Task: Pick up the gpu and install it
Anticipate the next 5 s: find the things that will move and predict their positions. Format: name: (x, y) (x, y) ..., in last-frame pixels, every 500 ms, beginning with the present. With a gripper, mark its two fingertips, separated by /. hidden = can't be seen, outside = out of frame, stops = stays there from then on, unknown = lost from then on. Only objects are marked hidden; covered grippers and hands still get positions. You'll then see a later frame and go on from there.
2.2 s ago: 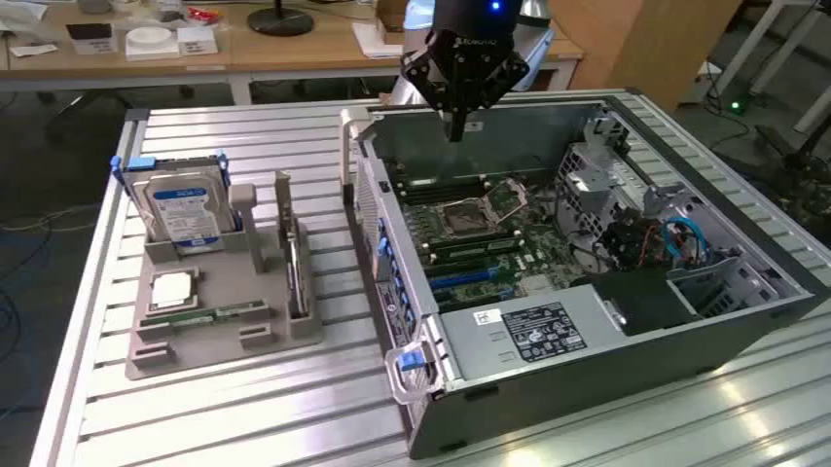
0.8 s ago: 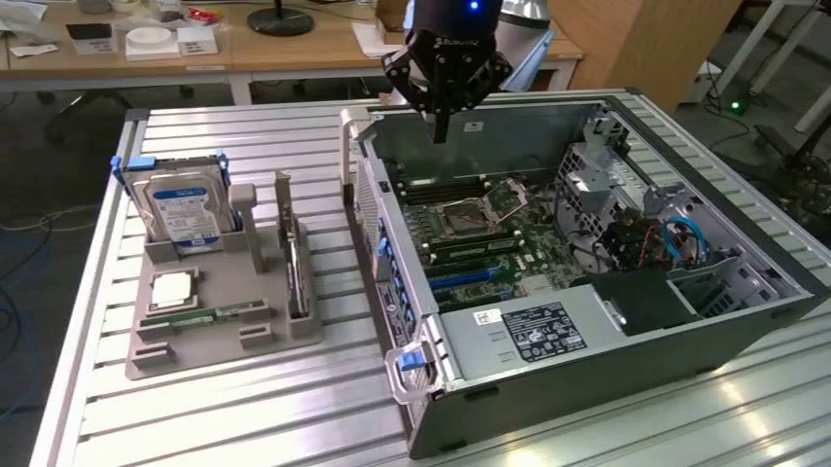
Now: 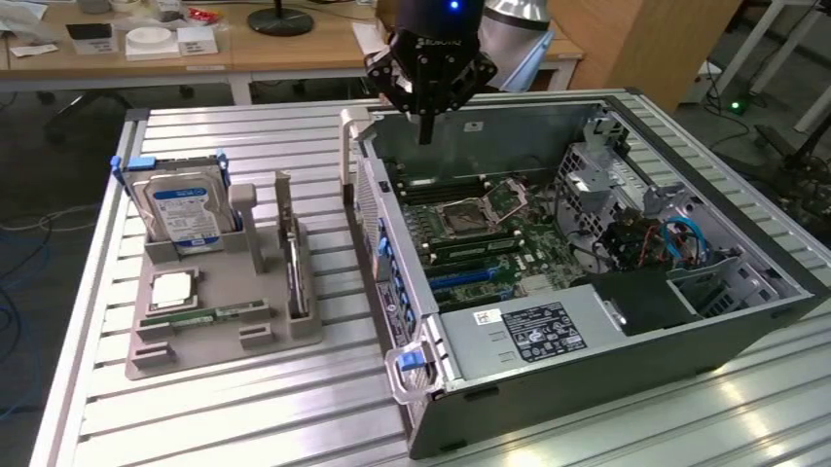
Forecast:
gripper: (422, 139)/(422, 139) (412, 140)/(412, 140) (401, 140)/(401, 141) (390, 142)/(390, 142) (375, 143)/(375, 143) (359, 144)/(359, 144) (344, 146)/(344, 146) (330, 147)/(330, 147) (318, 148)/(317, 148) (305, 149)/(305, 149) (293, 150)/(293, 150)

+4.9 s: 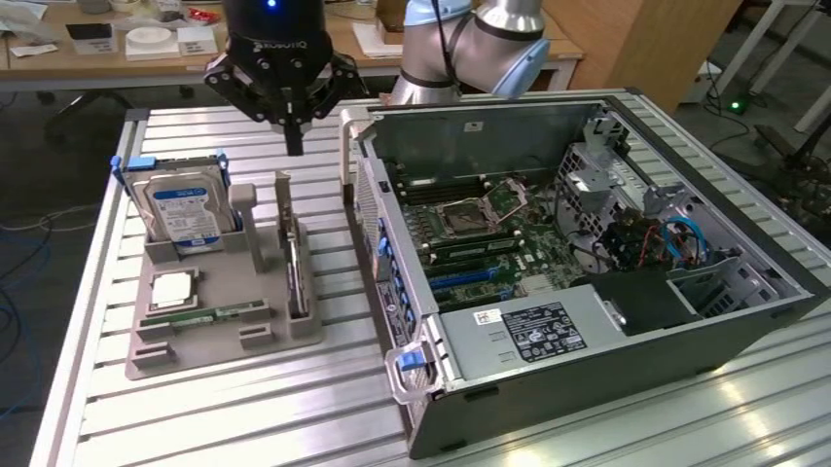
gripper: (296, 150)/(295, 150) (283, 151)/(283, 151) (272, 152)/(272, 152) (261, 153)/(261, 153) (250, 154)/(250, 154) (240, 156)/(239, 156) (234, 156)/(233, 156) (236, 156)/(235, 156) (258, 157)/(258, 157) stops

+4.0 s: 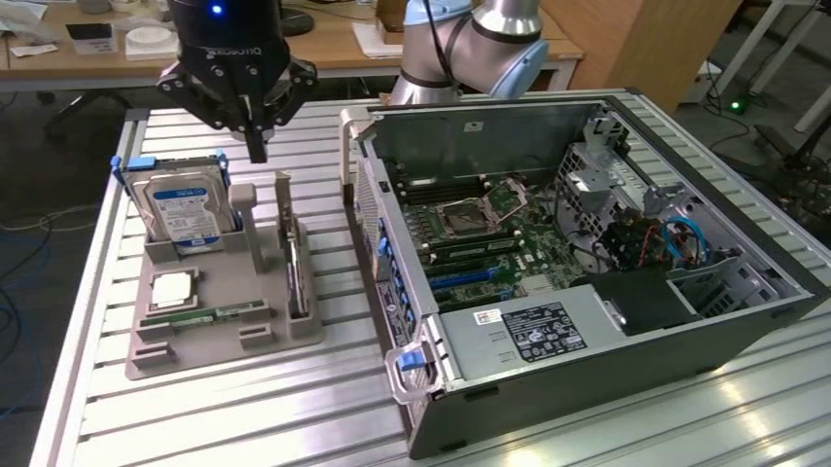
gripper: (258, 157)/(258, 157) (261, 157)/(261, 157) (262, 157)/(261, 157) (262, 157)/(262, 157) (267, 157)/(259, 158) (280, 156)/(247, 158) (285, 155)/(239, 158) (288, 157)/(236, 162) (288, 160)/(236, 165) stops

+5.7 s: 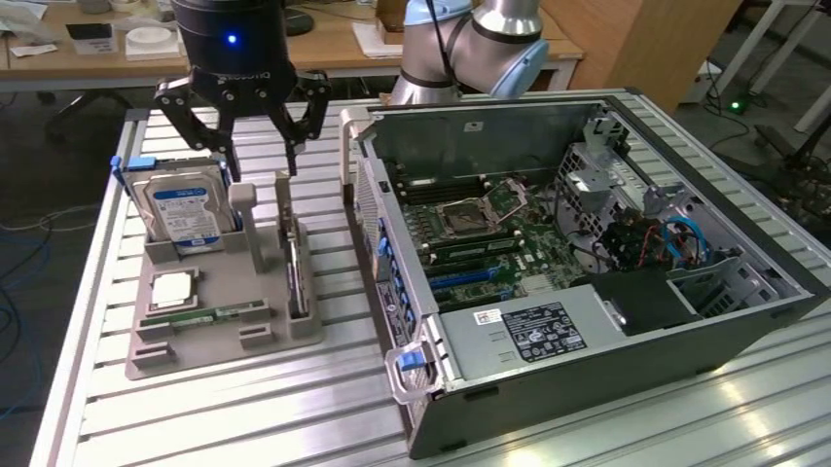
gripper: (290, 171)/(239, 176) (290, 174)/(240, 179) (290, 177)/(240, 182) (291, 180)/(241, 185) (291, 184)/(242, 189) (292, 189)/(243, 194) (293, 193)/(244, 198) (293, 196)/(246, 202) (294, 200)/(247, 205) (295, 204)/(248, 209) (299, 205)/(253, 211)

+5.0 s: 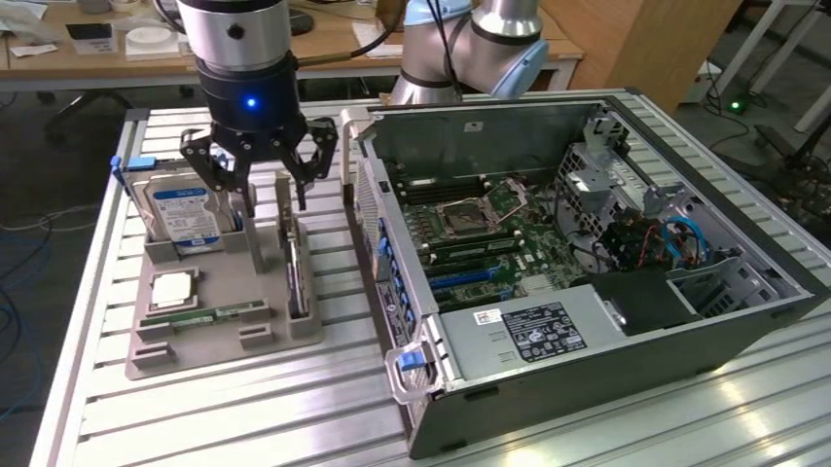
gripper: (299, 205)/(253, 211) (301, 207)/(254, 213) (301, 215)/(254, 220) (301, 218)/(255, 223) (302, 220)/(256, 225) (302, 222)/(256, 227) (302, 225)/(257, 231) (303, 231)/(258, 237) (305, 237)/(260, 243) (308, 242)/(264, 248) (309, 248)/(266, 252)

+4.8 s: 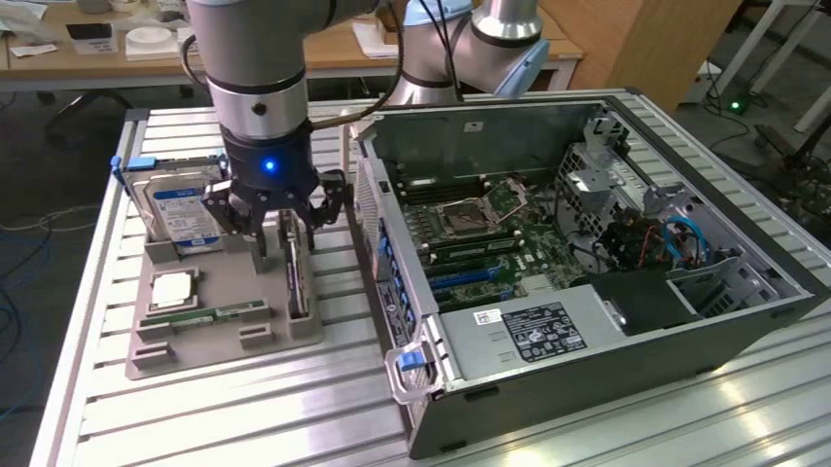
gripper: (309, 246)/(265, 250) (310, 251)/(267, 254) (311, 255)/(268, 258) (311, 260)/(269, 263) (312, 265)/(271, 268) (312, 267)/(271, 270) stops

